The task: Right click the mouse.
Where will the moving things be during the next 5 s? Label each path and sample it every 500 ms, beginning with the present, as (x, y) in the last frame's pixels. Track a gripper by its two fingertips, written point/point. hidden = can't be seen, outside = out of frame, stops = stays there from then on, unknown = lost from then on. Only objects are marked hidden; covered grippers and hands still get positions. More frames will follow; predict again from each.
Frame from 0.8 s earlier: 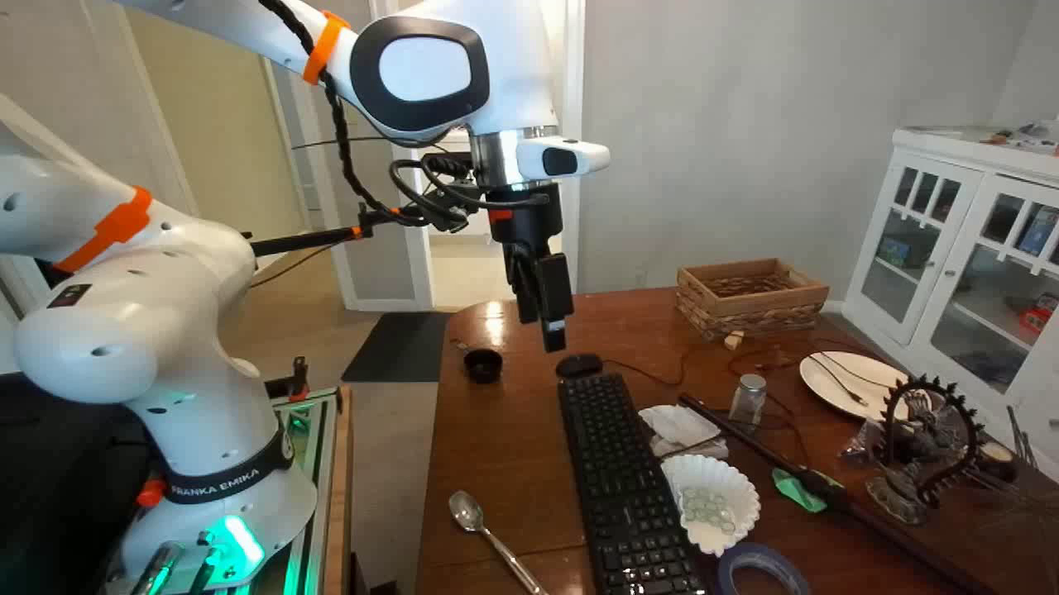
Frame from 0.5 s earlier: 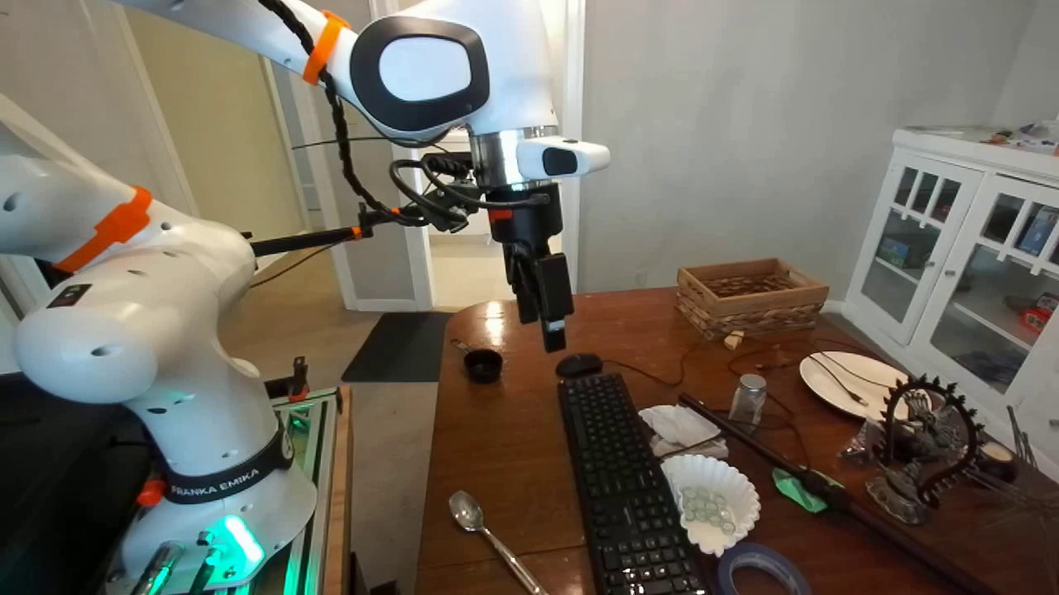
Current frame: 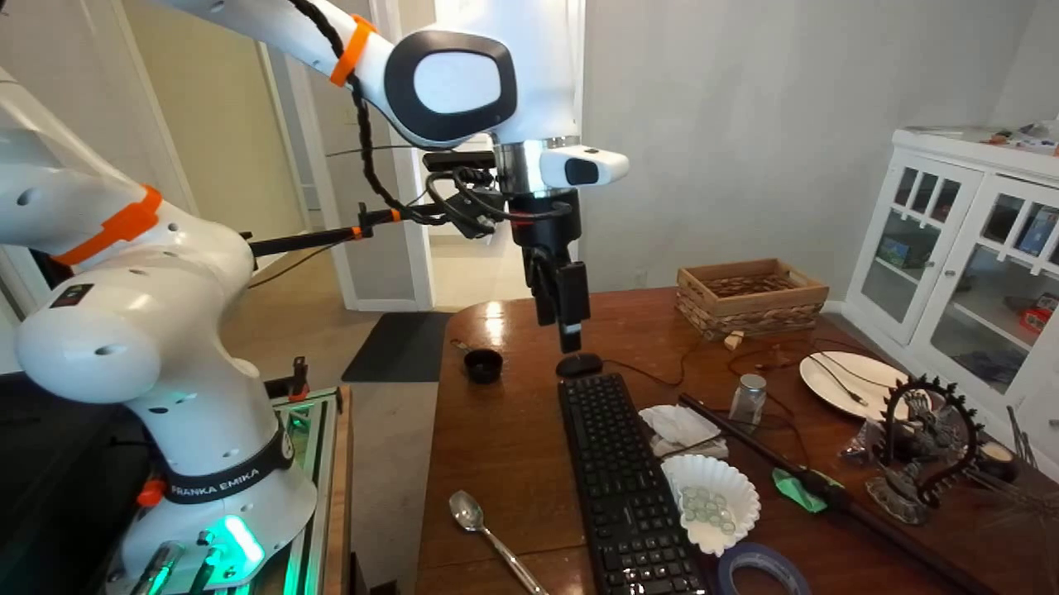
gripper: (572, 350)/(548, 326) (594, 345)/(586, 335) (598, 333)/(598, 333) (596, 344)/(596, 344) (598, 345)/(598, 344) (598, 349)/(597, 349) (593, 358)/(593, 358) stops

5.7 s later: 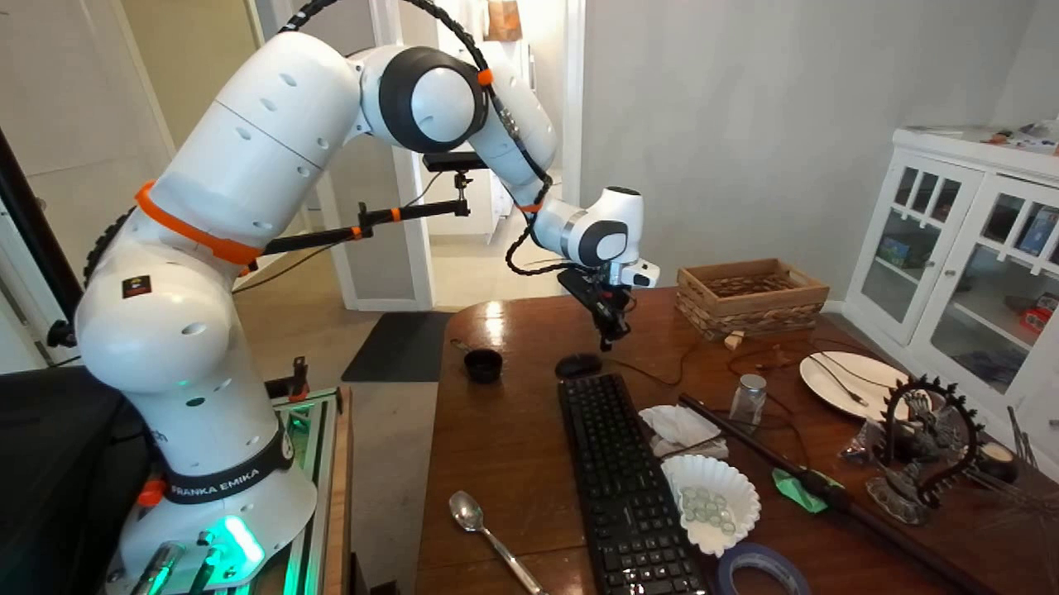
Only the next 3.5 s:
gripper: (606, 350)/(606, 350) (604, 355)/(604, 355) (600, 361)/(600, 360) (601, 359)/(601, 359) (606, 337)/(604, 335) (594, 323)/(582, 312) (568, 316)/(551, 298) (569, 324)/(549, 305)

